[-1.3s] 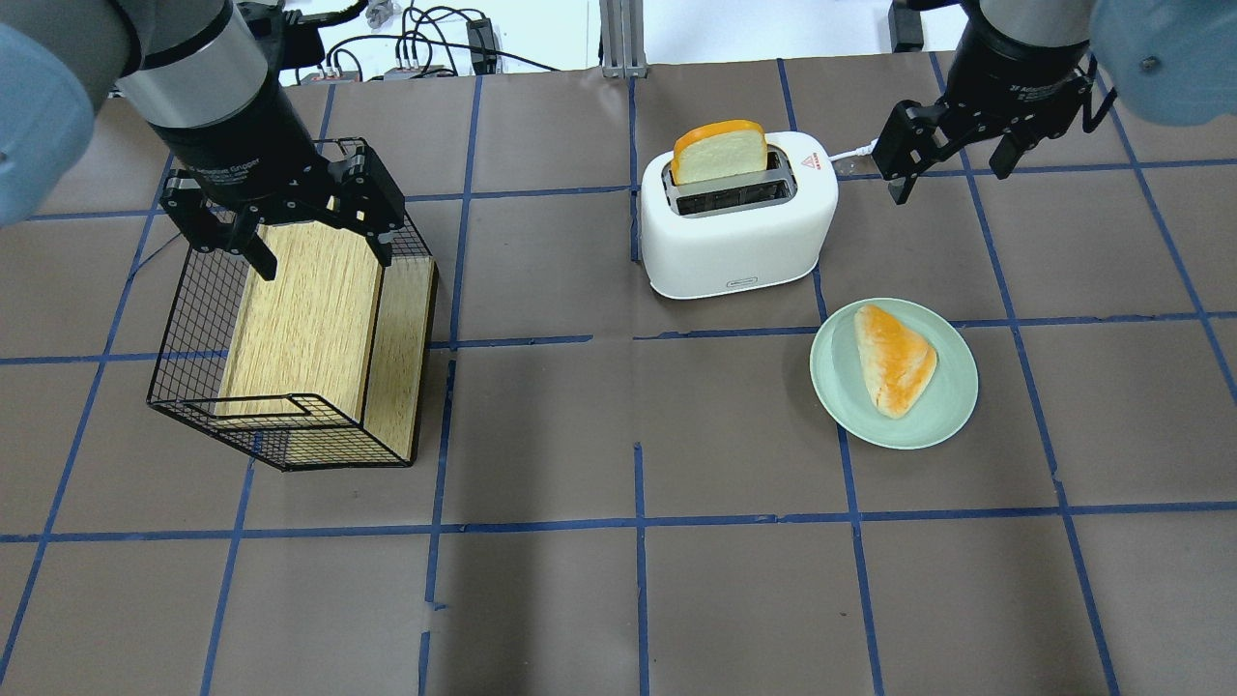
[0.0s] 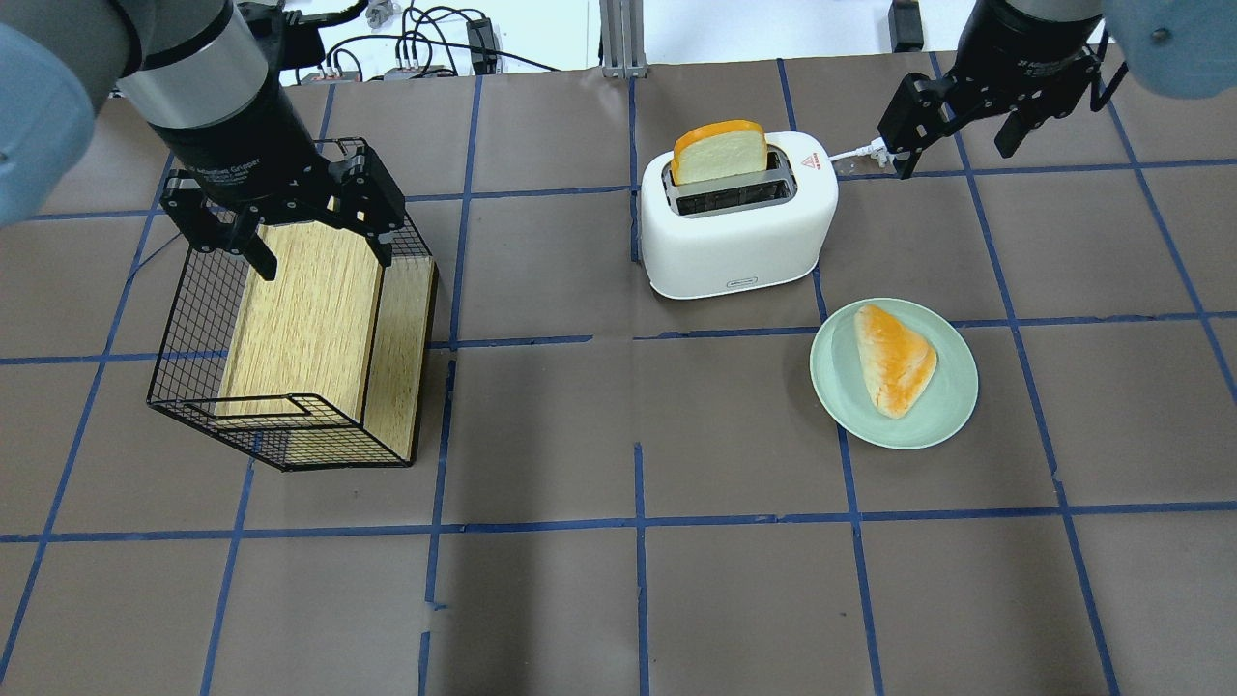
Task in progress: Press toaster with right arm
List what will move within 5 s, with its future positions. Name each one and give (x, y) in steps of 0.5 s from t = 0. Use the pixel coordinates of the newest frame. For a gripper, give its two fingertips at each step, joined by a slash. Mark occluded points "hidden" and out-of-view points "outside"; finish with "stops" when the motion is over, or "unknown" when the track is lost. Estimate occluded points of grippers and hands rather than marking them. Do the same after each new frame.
right gripper: (903, 176)/(1005, 155) (897, 161)/(996, 142) (895, 162)/(993, 149) (897, 164)/(967, 160) (917, 152)/(947, 152) (925, 131)/(933, 133) (877, 124)/(885, 127) (852, 150)/(859, 153) (848, 167)/(854, 169) (845, 176)/(853, 180) (841, 189)/(848, 192)

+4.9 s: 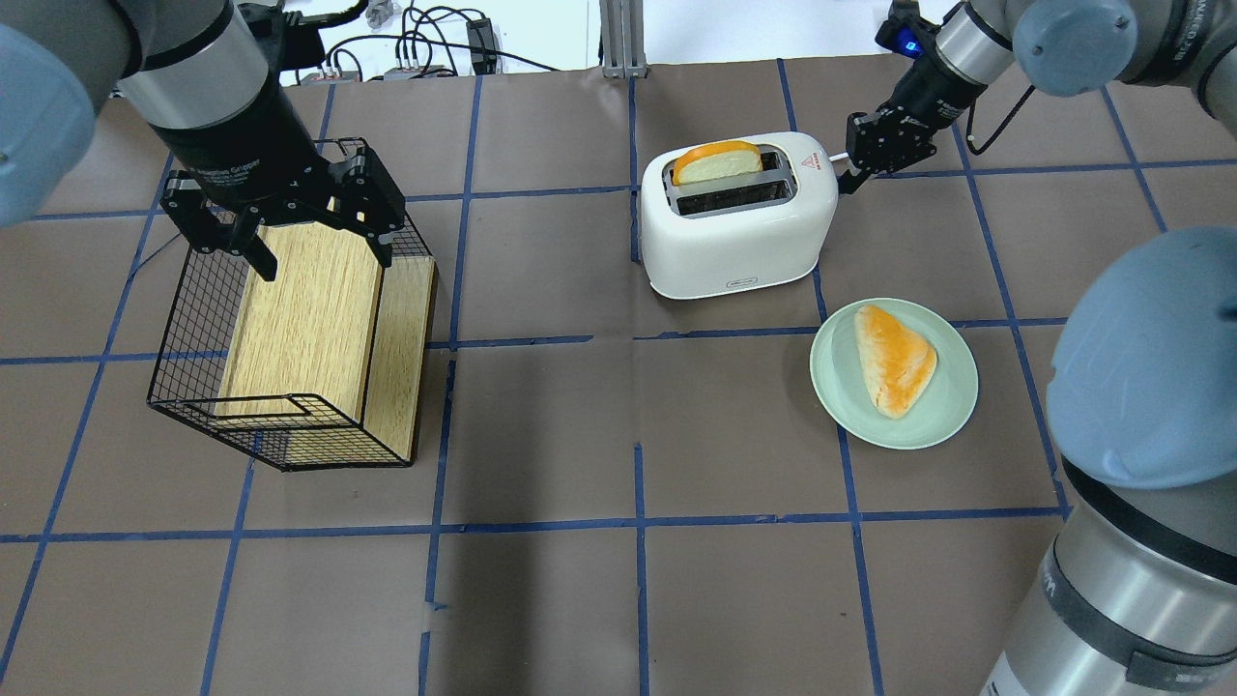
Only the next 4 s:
right gripper: (841, 188)/(848, 191) (841, 194)/(848, 196) (841, 197)/(848, 200) (858, 171)/(870, 175) (875, 123)/(919, 115) (888, 65)/(980, 39) (899, 125)/(1006, 102) (909, 180)/(1018, 155) (916, 191)/(1026, 164)

